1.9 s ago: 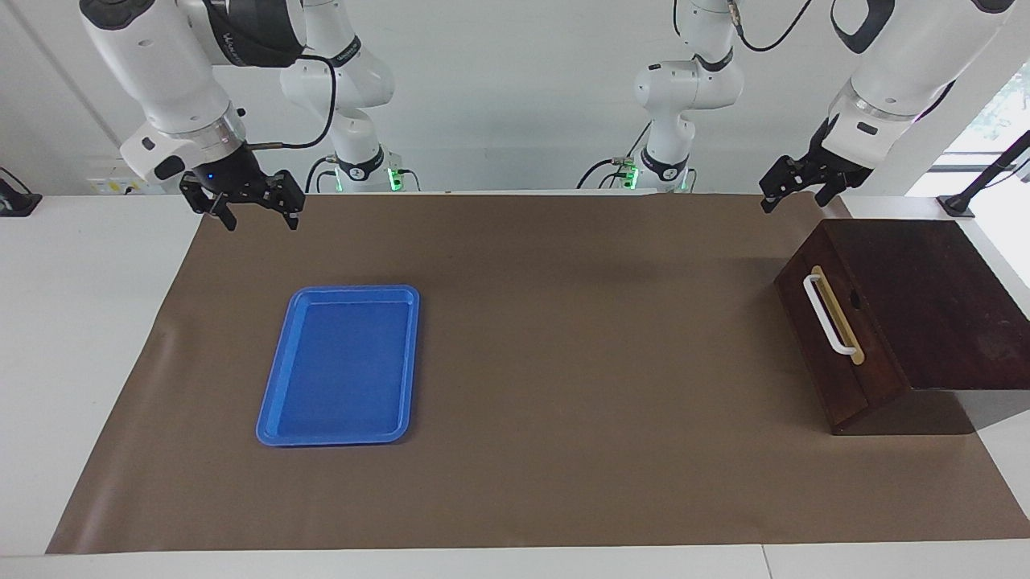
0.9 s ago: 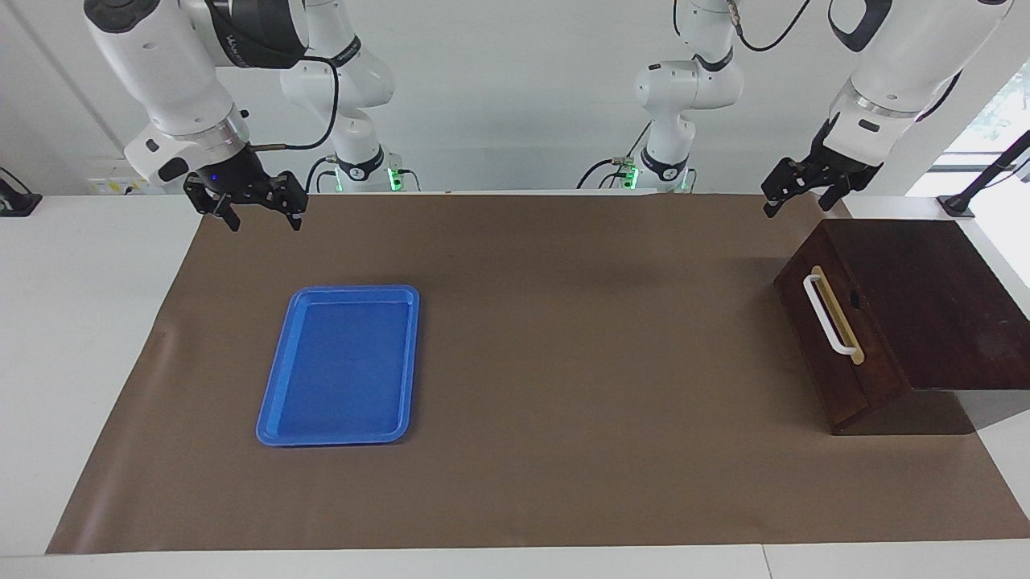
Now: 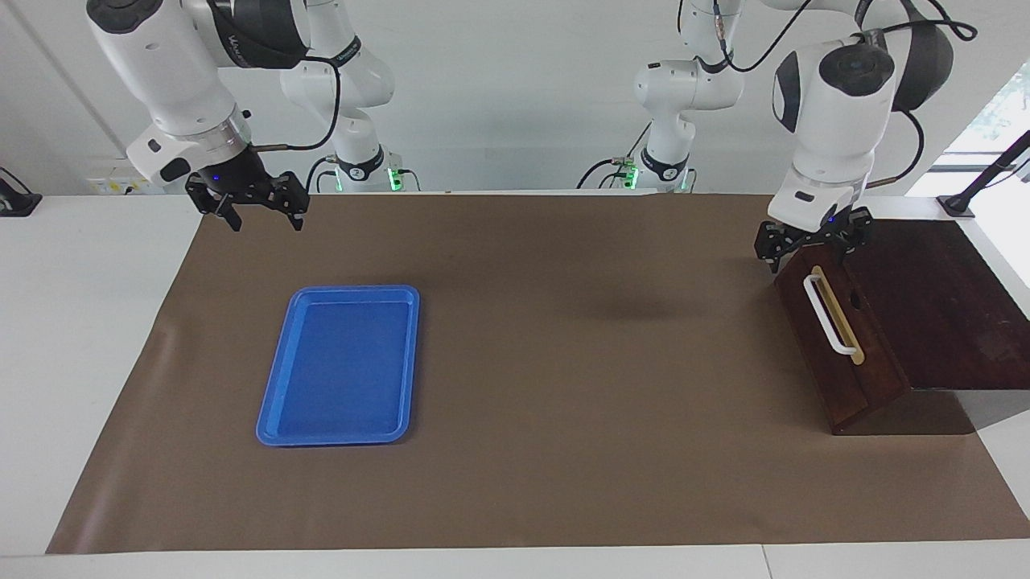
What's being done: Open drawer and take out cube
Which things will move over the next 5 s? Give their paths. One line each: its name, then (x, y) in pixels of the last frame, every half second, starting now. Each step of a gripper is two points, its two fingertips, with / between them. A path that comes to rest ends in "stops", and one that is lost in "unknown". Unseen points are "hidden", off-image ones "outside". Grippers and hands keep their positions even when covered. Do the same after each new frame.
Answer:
wooden drawer with white handle: (896, 322) (896, 322) (896, 322) (888, 322) (848, 322) (829, 322) (816, 322) stops
yellow cube: hidden hidden hidden hidden (826, 299) (806, 300) (793, 301) stops
robot's left gripper: (778, 267)/(837, 259) (774, 316)/(829, 310) (784, 326)/(837, 321) (774, 330)/(826, 325) (725, 335)/(776, 331) (705, 333)/(755, 331) (697, 333)/(748, 329) (700, 308)/(753, 301) (819, 295)/(839, 260) (838, 304)/(818, 263) (825, 317)/(804, 278)
robot's right gripper: (240, 226)/(297, 226) (240, 227)/(297, 226) (240, 227)/(297, 226) (240, 227)/(297, 226) (241, 227)/(297, 226) (241, 227)/(297, 226) (241, 227)/(297, 226) (240, 227)/(297, 227) (249, 228)/(306, 226) (270, 237)/(309, 259) (313, 271)/(329, 310)

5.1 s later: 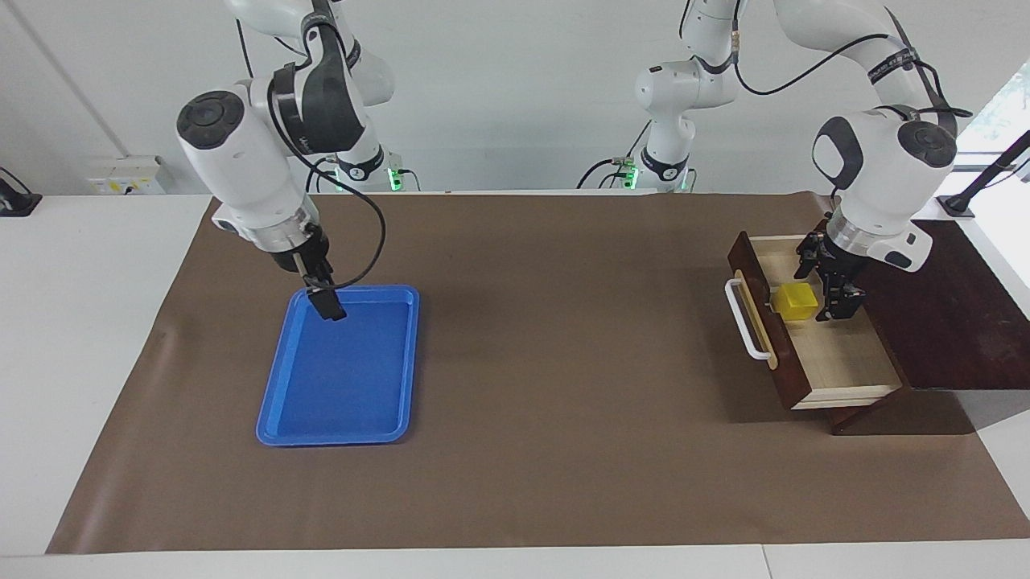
yellow cube: (793, 301) (793, 298) (820, 277) (699, 267) (607, 271) (576, 275) stops
robot's left gripper: (823, 319)/(801, 280) (807, 316)/(794, 293) (838, 295)/(823, 271) (713, 283)/(700, 259) (609, 282)/(598, 260) (592, 292)/(580, 270) stops
robot's right gripper: (330, 275)/(342, 316) (377, 275)/(386, 316) (461, 285)/(472, 327) (486, 281)/(495, 324) (470, 278)/(477, 321) (459, 280)/(470, 320) (475, 286)/(493, 322) (518, 286)/(541, 324) (529, 277)/(554, 313) (545, 266)/(569, 303) (549, 262)/(574, 300)

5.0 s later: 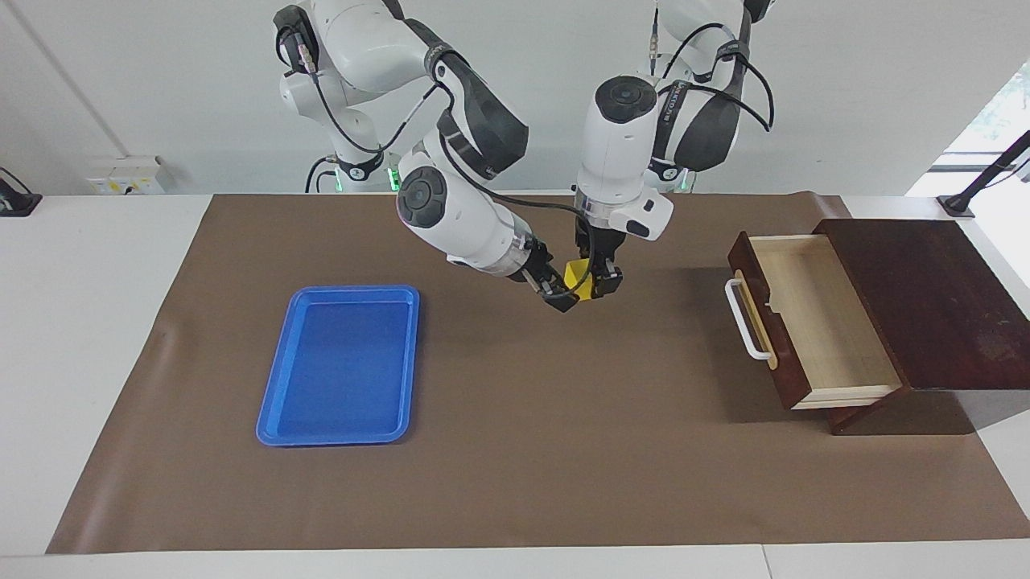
wooden drawer with white handle: (816, 322) (816, 322) (816, 322) (816, 322) (816, 322) (816, 322) (816, 322) (816, 322) (816, 322) (827, 322) (865, 322)
yellow cube: (579, 280) (581, 280) (581, 280) (581, 280) (581, 280) (576, 285) (491, 308) (362, 340) (325, 342) (333, 345) (337, 343)
robot's left gripper: (597, 296)/(587, 273) (598, 296)/(587, 274) (597, 296)/(587, 274) (597, 296)/(587, 274) (597, 296)/(587, 274) (601, 301)/(584, 263) (601, 301)/(584, 263) (649, 314)/(628, 274) (742, 332)/(718, 290) (778, 335)/(755, 293) (823, 334)/(798, 293)
robot's right gripper: (550, 262)/(574, 300) (558, 260)/(580, 298) (565, 266)/(582, 295) (568, 272)/(581, 295) (568, 272)/(581, 295) (566, 274)/(579, 296) (495, 308)/(503, 333) (354, 335)/(355, 360) (315, 332)/(313, 356) (328, 335)/(326, 358) (333, 333)/(330, 356)

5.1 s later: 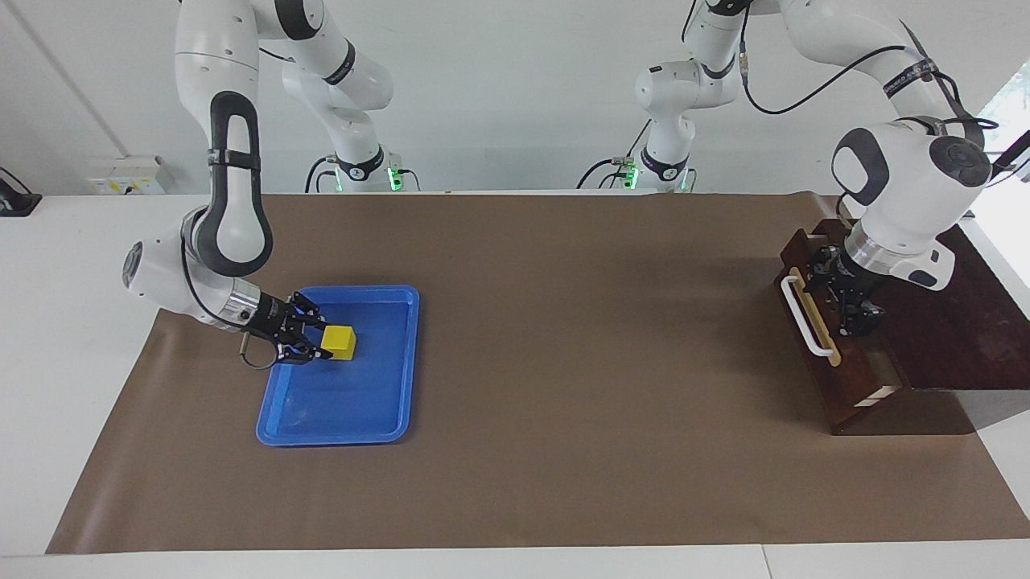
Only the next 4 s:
wooden drawer with white handle: (874, 322) (895, 322) stops
robot's left gripper: (834, 334)/(809, 293) (860, 332)/(833, 292) (863, 332)/(837, 292) (853, 309)/(835, 267) (805, 251)/(832, 222) (780, 233)/(826, 220) (773, 226)/(822, 217) stops
robot's right gripper: (333, 333)/(330, 356) (334, 329)/(332, 356) (331, 317)/(329, 356) (310, 267)/(317, 302) (280, 213)/(318, 232) (228, 218)/(283, 225) (232, 220)/(286, 227) (240, 222)/(294, 228) (240, 224)/(295, 226)

